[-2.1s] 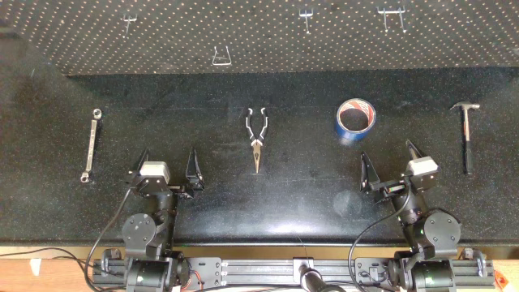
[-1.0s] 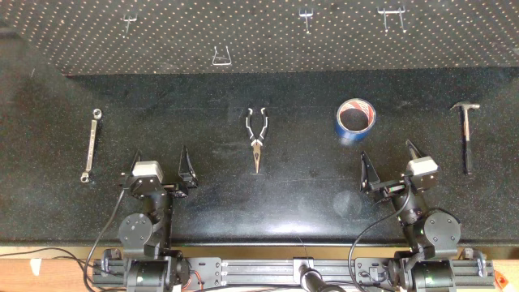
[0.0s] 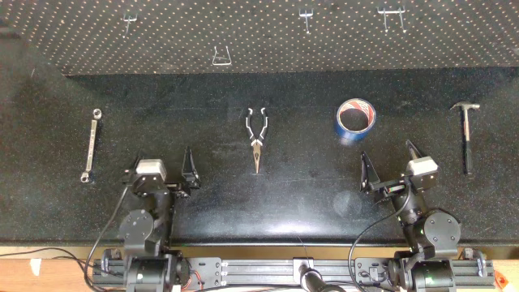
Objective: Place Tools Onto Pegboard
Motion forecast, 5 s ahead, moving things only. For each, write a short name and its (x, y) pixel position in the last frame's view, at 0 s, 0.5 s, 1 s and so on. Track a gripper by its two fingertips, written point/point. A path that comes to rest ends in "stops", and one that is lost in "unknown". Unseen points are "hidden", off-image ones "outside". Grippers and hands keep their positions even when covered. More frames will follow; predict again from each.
silver ring wrench: (92, 146) (92, 146) (92, 146) (92, 146) (92, 146) (91, 146) (87, 142) (87, 121) (103, 108) (119, 95) (132, 84)
robot's left gripper: (147, 150)/(188, 148) (111, 166)/(156, 165) (87, 186)/(128, 177) (67, 157)/(104, 151) (67, 143)/(103, 143) (73, 142)/(108, 139) (92, 140)/(92, 140) (90, 117)/(91, 117) (148, 83)/(149, 83) (140, 86)/(141, 86) (135, 79)/(135, 78)

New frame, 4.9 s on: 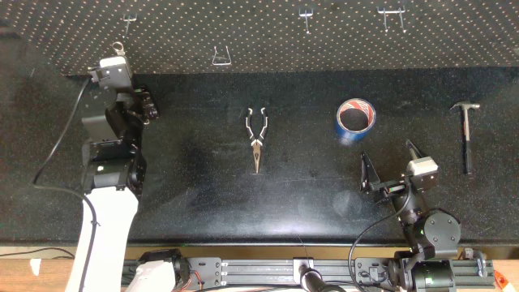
silver ring wrench: (132, 84) (134, 82) (134, 80) (132, 79) (133, 75) (137, 65) (141, 55) (144, 47) stops
robot's left gripper: (133, 77)/(133, 77) (136, 74)/(136, 74) (134, 72)/(135, 72) (131, 71)/(132, 71) (134, 70)/(135, 70) (138, 62)/(140, 62) (98, 134)/(147, 124) (164, 162)/(203, 154) (236, 133)/(274, 132) stops

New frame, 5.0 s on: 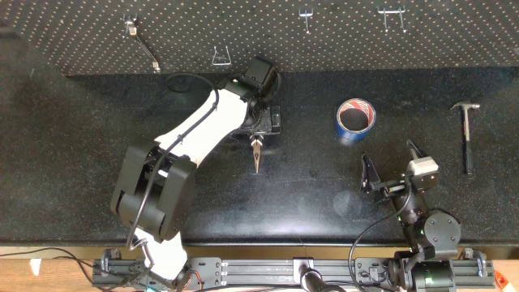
black and white needle-nose pliers: (257, 137) (257, 135) (242, 109) (219, 67) (203, 44) (205, 39) (213, 41) (218, 44) (224, 47) stops
robot's left gripper: (236, 131)/(272, 129) (246, 127)/(266, 125) (252, 128)/(272, 127) (204, 30)/(229, 28) (191, 34)/(216, 32) (198, 28)/(221, 26) (197, 34)/(234, 33) (145, 119)/(184, 110) (137, 155)/(175, 144) (149, 149)/(190, 148) (149, 149)/(190, 148)

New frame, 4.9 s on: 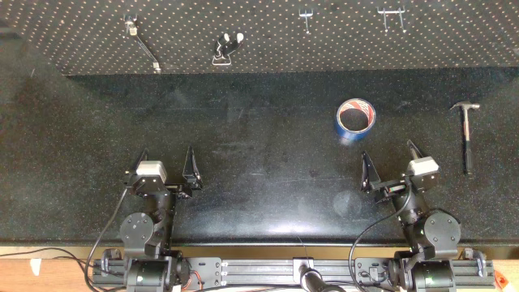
blue tape roll: (355, 119) (355, 119) (355, 119) (355, 119) (339, 89) (323, 60) (307, 30) stops
robot's right gripper: (364, 148)/(405, 139) (369, 129)/(408, 123) (317, 103)/(355, 105) (323, 121)/(348, 119) (311, 72)/(313, 71) (282, 33)/(283, 33) (285, 29)/(288, 29) (272, 39)/(313, 32) (351, 114)/(395, 106) (445, 158)/(487, 171) (453, 160)/(494, 160)

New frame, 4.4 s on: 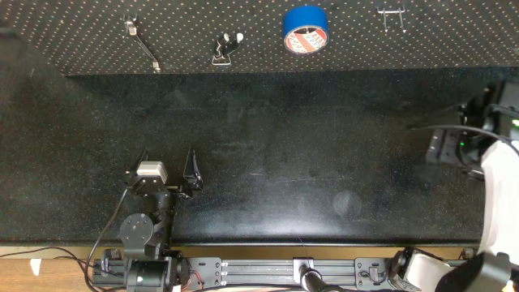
black-handled claw hammer: (466, 135) (466, 135) (466, 135) (462, 129) (440, 103) (418, 77) (399, 55) (393, 46) (389, 36) stops
robot's right gripper: (436, 150)/(479, 163) (455, 160)/(497, 161) (450, 158)/(490, 159) (448, 157)/(487, 158) (466, 156)/(468, 156) (444, 82)/(446, 82) (396, 73)/(398, 73) (394, 71)/(395, 71) (372, 75)/(412, 66) (370, 136)/(412, 126) (378, 143)/(421, 140)

